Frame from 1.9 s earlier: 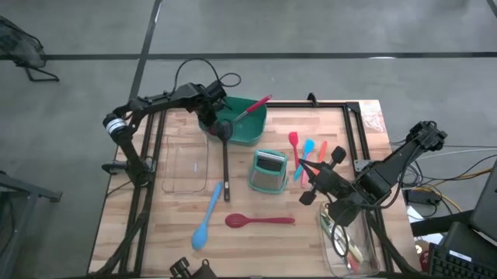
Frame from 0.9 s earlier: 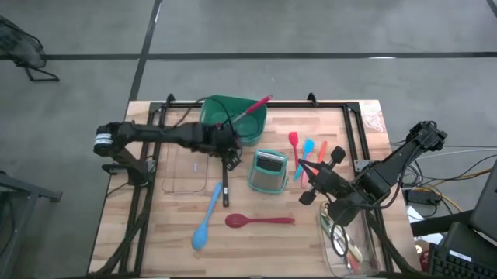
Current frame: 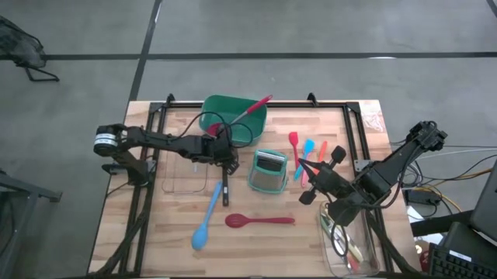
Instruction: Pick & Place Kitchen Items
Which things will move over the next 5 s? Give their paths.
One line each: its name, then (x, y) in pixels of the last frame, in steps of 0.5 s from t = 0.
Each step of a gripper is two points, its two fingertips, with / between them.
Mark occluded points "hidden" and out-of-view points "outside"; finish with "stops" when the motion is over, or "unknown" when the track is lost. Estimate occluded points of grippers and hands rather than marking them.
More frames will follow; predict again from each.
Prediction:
black slotted spoon: (224, 160) (222, 161) (225, 159) (229, 156) (232, 153) (240, 127) (242, 110) (240, 109) (244, 117) (248, 119) (248, 119)
large blue spoon: (206, 220) (205, 220) (202, 218) (198, 215) (194, 212) stops
empty clear plastic container: (186, 164) (185, 165) (182, 163) (179, 161) (176, 158) stops
robot's left gripper: (222, 149)/(231, 157) (219, 151)/(228, 159) (218, 151)/(227, 159) (223, 154)/(228, 160) (237, 149)/(237, 150) (244, 127)/(245, 129) (245, 100)/(246, 102) (238, 110)/(239, 112) (235, 110)/(237, 116) (233, 139)/(235, 146) (242, 195)/(242, 204)

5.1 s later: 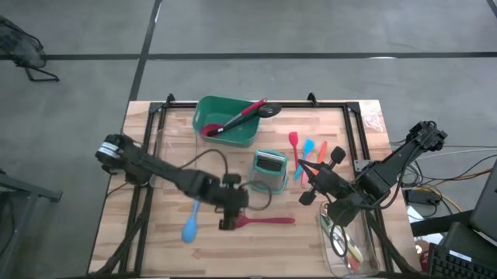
red serving spork: (256, 221) (256, 221) (256, 221) (255, 222) (254, 223) (252, 216) (244, 158) (239, 112) (233, 113) (231, 117) (231, 119)
robot's left gripper: (244, 203)/(243, 211) (248, 209)/(247, 220) (253, 214)/(253, 225) (252, 221)/(252, 224) (253, 224)/(253, 226) (245, 214)/(245, 217) (236, 156)/(237, 159) (230, 112)/(231, 114) (227, 110)/(228, 112) (227, 114)/(229, 117) (225, 124)/(228, 130)

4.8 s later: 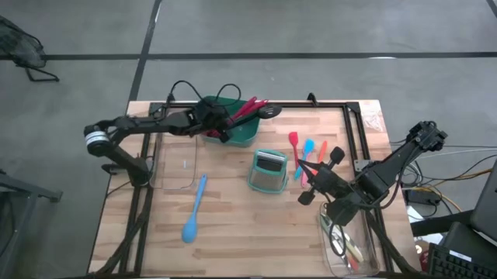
robot's left gripper: (225, 114)/(228, 118) (227, 142)/(231, 151) (214, 197)/(218, 208) (194, 214)/(199, 223) (192, 211)/(199, 218) (194, 214)/(199, 219) (203, 219)/(204, 220) (200, 212)/(203, 214) (202, 209)/(207, 213) (199, 208)/(202, 211) (197, 208)/(202, 212)

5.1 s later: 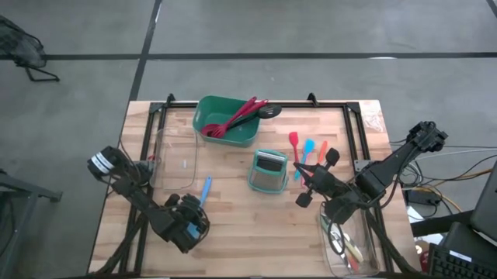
large blue spoon: (198, 213) (200, 214) (202, 214) (203, 215) (203, 215) (203, 214) (209, 212) (217, 179) (237, 158) (243, 166) (240, 171)
robot's left gripper: (197, 208)/(202, 212) (202, 209)/(204, 211) (208, 208)/(208, 208) (219, 196)/(223, 202) (218, 193)/(224, 201) (222, 196)/(225, 200) (229, 197)/(231, 201) (232, 173)/(234, 177) (245, 125)/(245, 125) (231, 115)/(232, 116) (235, 161)/(236, 164)

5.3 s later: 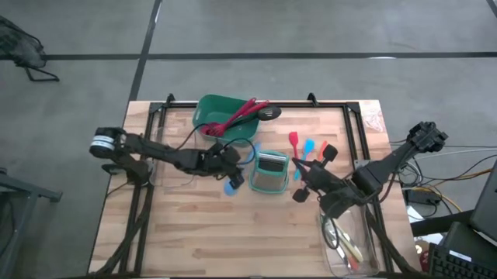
large blue spoon: (240, 171) (240, 171) (241, 171) (241, 171) (239, 171) (236, 170) (231, 171) (228, 181) (225, 197) (224, 201) (224, 201)
robot's left gripper: (239, 160)/(243, 168) (237, 168)/(242, 176) (238, 173)/(239, 175) (243, 170)/(243, 170) (239, 181)/(241, 184) (235, 168)/(238, 173) (229, 167)/(232, 171) (219, 192)/(221, 195) (224, 195)/(226, 198) (239, 187)/(241, 193) (249, 188)/(252, 198)

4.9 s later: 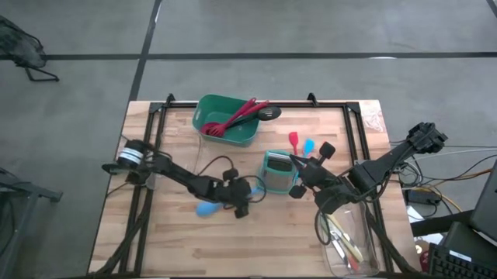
large blue spoon: (224, 201) (224, 201) (220, 205) (215, 165) (222, 125) (227, 120) stops
robot's left gripper: (249, 187)/(252, 198) (249, 192)/(251, 196) (247, 197)/(248, 201) (240, 148)/(242, 152) (245, 107)/(247, 112) (244, 101)/(247, 107) (238, 96)/(245, 105) (229, 139)/(230, 140) (203, 146)/(203, 147) (190, 151)/(190, 152) (189, 154)/(189, 154)
robot's right gripper: (290, 155)/(290, 155) (290, 155)/(290, 155) (290, 155)/(290, 155) (290, 155)/(290, 155) (290, 153)/(290, 153) (290, 153)/(290, 153) (290, 153)/(290, 153) (290, 153)/(291, 153) (290, 152)/(290, 152) (290, 152)/(290, 152) (308, 148)/(308, 148)

